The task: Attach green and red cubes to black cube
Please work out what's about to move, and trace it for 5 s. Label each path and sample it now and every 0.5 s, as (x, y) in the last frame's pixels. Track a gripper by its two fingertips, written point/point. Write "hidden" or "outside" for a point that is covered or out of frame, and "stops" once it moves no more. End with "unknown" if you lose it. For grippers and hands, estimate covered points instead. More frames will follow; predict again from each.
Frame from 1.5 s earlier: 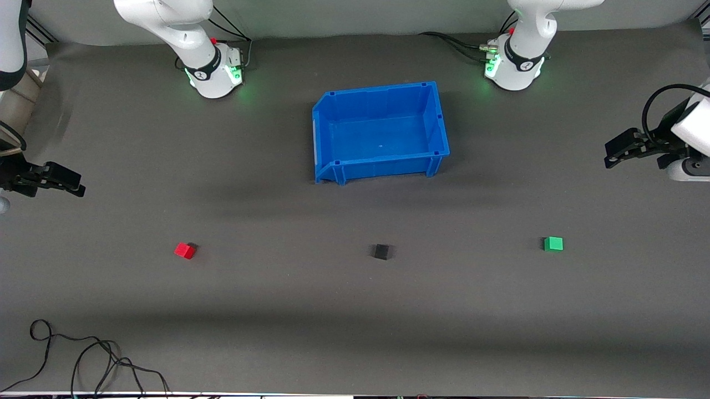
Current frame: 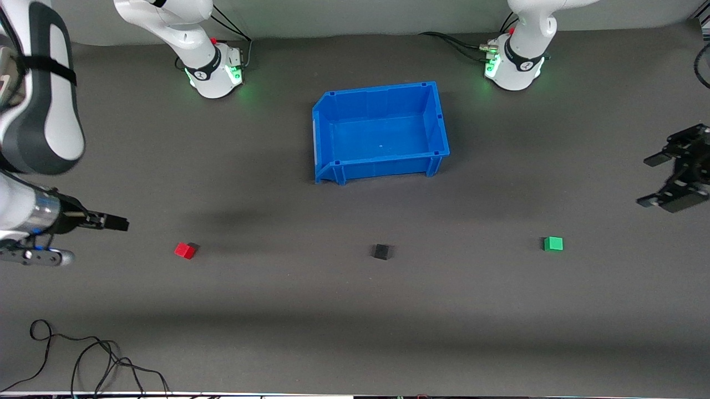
red cube: (185, 250) (185, 250) (185, 250) (185, 250) (185, 250) (185, 250) (185, 250) (192, 253) (217, 260) (259, 268) (297, 267)
robot's left gripper: (641, 203)/(647, 165) (662, 220)/(645, 178) (640, 242)/(625, 203) (603, 254)/(596, 219) (578, 254)/(574, 223) (571, 255)/(566, 226) (566, 259)/(560, 230) (562, 260)/(556, 232) (556, 254)/(553, 242) (560, 258)/(557, 246) (560, 264)/(556, 251)
robot's right gripper: (91, 222)/(127, 227) (130, 242)/(160, 252) (160, 252)/(185, 263) (169, 249)/(193, 259) (173, 249)/(194, 258) (176, 251)/(191, 258) (179, 253)/(189, 257) (179, 254)/(189, 259) (212, 260)/(220, 268) (257, 266)/(261, 278) (295, 266)/(296, 278)

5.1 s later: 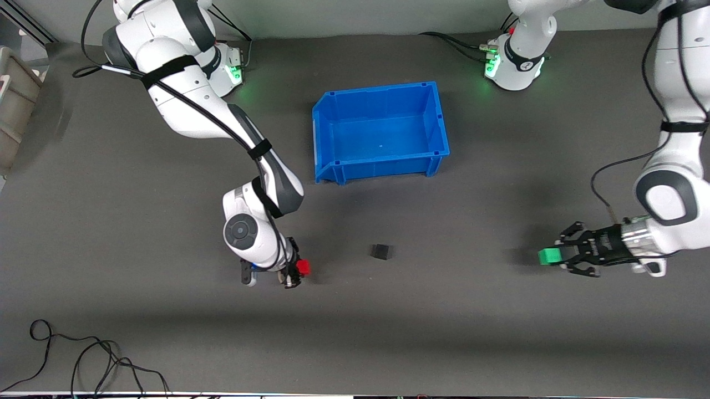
red cube: (302, 267) (328, 260) (352, 253) (364, 246) (369, 245) stops
green cube: (549, 256) (511, 255) (475, 255) (451, 255) (436, 254) (427, 256) (416, 261) (398, 255) (394, 253) (396, 256) (396, 259)
robot's left gripper: (552, 265)/(549, 251) (503, 263)/(502, 249) (475, 265)/(475, 252) (447, 265)/(447, 252) (436, 263)/(437, 251) (428, 263)/(429, 251) (416, 270)/(416, 257) (398, 263)/(398, 251) (394, 260)/(394, 248) (396, 262)/(395, 250) (397, 267)/(396, 254)
robot's right gripper: (299, 264)/(300, 276) (330, 249)/(331, 261) (349, 251)/(348, 263) (366, 239)/(365, 250) (367, 242)/(366, 254) stops

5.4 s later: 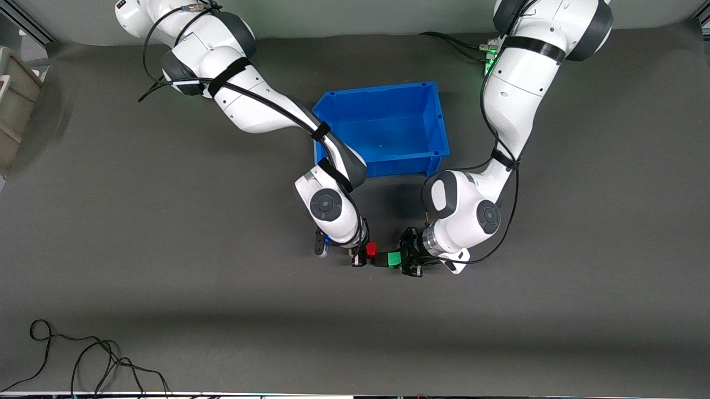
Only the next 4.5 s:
robot's left gripper: (395, 267)/(394, 254) (395, 271)/(394, 249) (401, 277)/(399, 248) (442, 283)/(442, 250) (501, 270)/(508, 238) (571, 243)/(592, 217) (595, 214)/(630, 201) (609, 190)/(652, 185) (598, 172)/(643, 171) (601, 168)/(648, 169)
robot's right gripper: (367, 246)/(366, 258) (367, 246)/(366, 258) (367, 246)/(366, 258) (367, 243)/(365, 263) (354, 248)/(355, 279) (265, 224)/(278, 259) (124, 186)/(155, 210) (53, 198)/(94, 207) (66, 205)/(106, 212) (65, 187)/(105, 190)

